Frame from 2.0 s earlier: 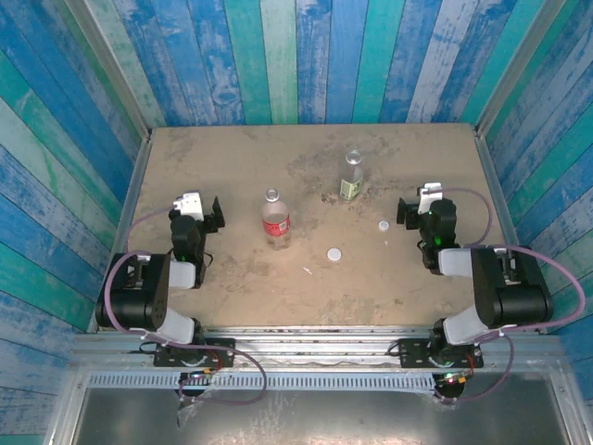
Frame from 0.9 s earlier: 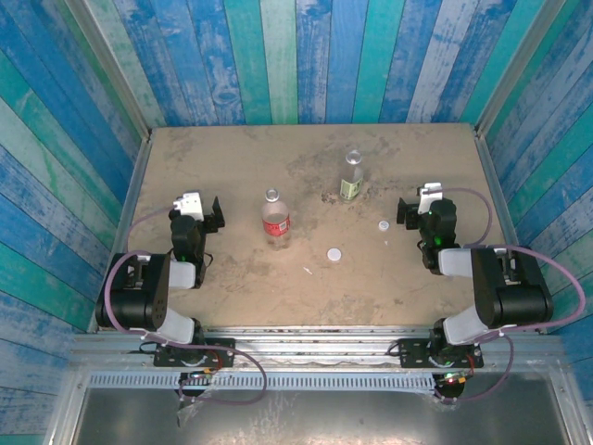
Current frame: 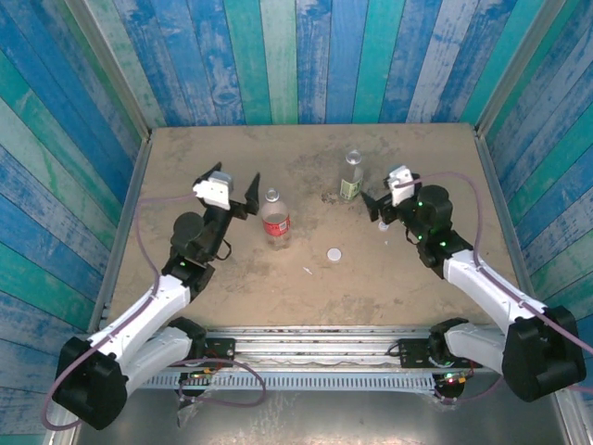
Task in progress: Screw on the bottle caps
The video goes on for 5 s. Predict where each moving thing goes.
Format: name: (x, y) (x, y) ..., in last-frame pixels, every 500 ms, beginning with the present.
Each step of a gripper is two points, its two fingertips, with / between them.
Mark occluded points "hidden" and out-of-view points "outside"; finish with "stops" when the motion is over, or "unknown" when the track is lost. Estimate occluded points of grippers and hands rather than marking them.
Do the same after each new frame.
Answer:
clear bottle with red label: (276, 221) (276, 221) (276, 221) (280, 221) (285, 222) (297, 216) (308, 210) (311, 210) stops
robot's left gripper: (221, 164)/(257, 174) (259, 180)/(287, 202) (265, 199)/(291, 218) (270, 203)/(291, 219) (277, 205)/(293, 219) (295, 198)/(308, 214) (308, 194)/(319, 210) stops
robot's right gripper: (363, 192)/(394, 174) (323, 221)/(341, 190) (320, 224)/(336, 194) (319, 225)/(335, 194) (325, 212)/(347, 187) (354, 197)/(387, 187) (380, 215)/(401, 215) (377, 225)/(391, 224) stops

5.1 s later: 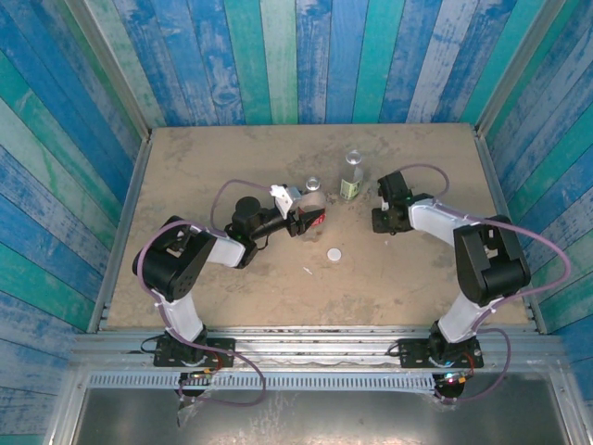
robot's right gripper: (379, 224)/(388, 224) (369, 222)/(378, 220) (361, 206)/(371, 203) (344, 182)/(354, 178) (316, 179)/(326, 174) (310, 183)/(320, 177) stops

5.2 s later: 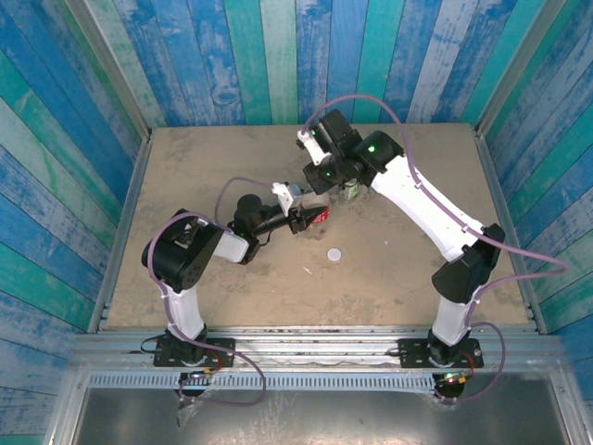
robot's right gripper: (308, 180)/(316, 175) (308, 179)/(316, 174) (309, 181)/(316, 175) (309, 179)/(316, 174) (311, 181)/(317, 175) (311, 180)/(318, 173) (310, 193)/(326, 180) (312, 189)/(330, 173) (311, 182)/(326, 168) (313, 185)/(325, 173) (315, 182)/(323, 174)

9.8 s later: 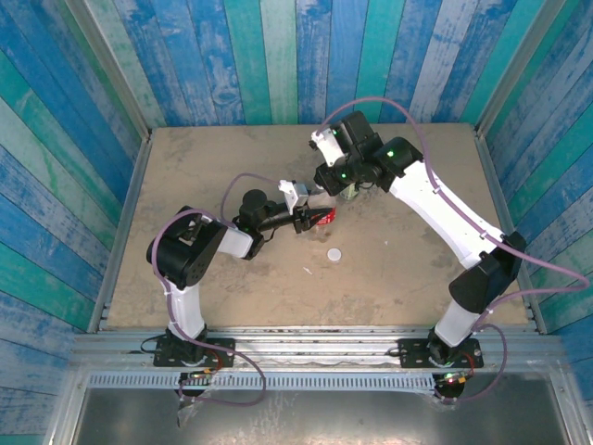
robot's right gripper: (317, 180)/(325, 174) (317, 183)/(327, 176) (312, 186)/(334, 171) (318, 171)/(336, 161) (322, 175)/(335, 168) (322, 177)/(334, 171) (322, 176)/(332, 170) (321, 175)/(329, 170) (320, 176)/(329, 171) stops

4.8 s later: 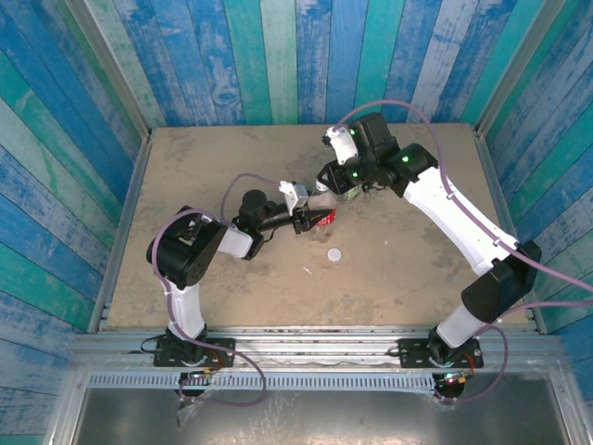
robot's right gripper: (319, 179)/(327, 175) (318, 179)/(328, 173) (316, 183)/(331, 175) (318, 183)/(327, 178) (319, 184)/(326, 179) (321, 187)/(327, 181) (321, 188)/(327, 181) (318, 187)/(326, 182) (312, 188)/(330, 181) (314, 184)/(337, 173) (334, 170)/(345, 165)

